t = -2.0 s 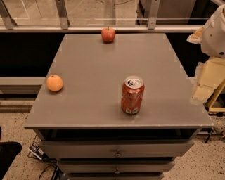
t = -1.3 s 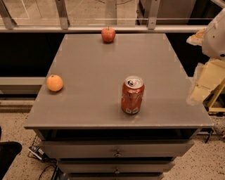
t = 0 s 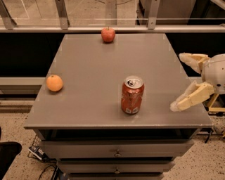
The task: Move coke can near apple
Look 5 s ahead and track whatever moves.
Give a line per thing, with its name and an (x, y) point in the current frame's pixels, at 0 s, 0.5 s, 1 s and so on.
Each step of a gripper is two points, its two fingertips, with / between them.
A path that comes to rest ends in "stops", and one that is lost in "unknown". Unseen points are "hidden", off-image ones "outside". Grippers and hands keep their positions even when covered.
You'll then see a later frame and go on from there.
red coke can: (133, 95) (133, 95) (133, 95) (133, 95) (133, 95) (132, 95) (132, 95) (131, 96) (130, 87) (129, 74) (129, 58)
white robot gripper with cream fingers: (172, 107)/(180, 56) (164, 109)/(170, 59) (154, 111)/(160, 62) (144, 111)/(150, 64) (134, 110)/(139, 67) (127, 108)/(130, 71) (122, 100)/(124, 77) (122, 100)/(123, 78) (121, 90)/(122, 70) (120, 77)/(121, 57) (120, 60)/(122, 41)

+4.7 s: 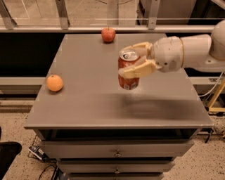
red coke can: (129, 69) (130, 52) (130, 34) (133, 30) (136, 29) (138, 30) (137, 30) (134, 30) (130, 30) (130, 32) (129, 33)
white robot gripper with cream fingers: (120, 72)/(121, 52) (121, 53)/(123, 35) (122, 34)/(124, 18) (124, 30)/(127, 14) (127, 28)/(129, 14) (130, 28)/(133, 16) (129, 28)/(133, 17) (126, 28)/(130, 18) (122, 27)/(126, 18) (122, 29)/(126, 21) (121, 30)/(125, 22)

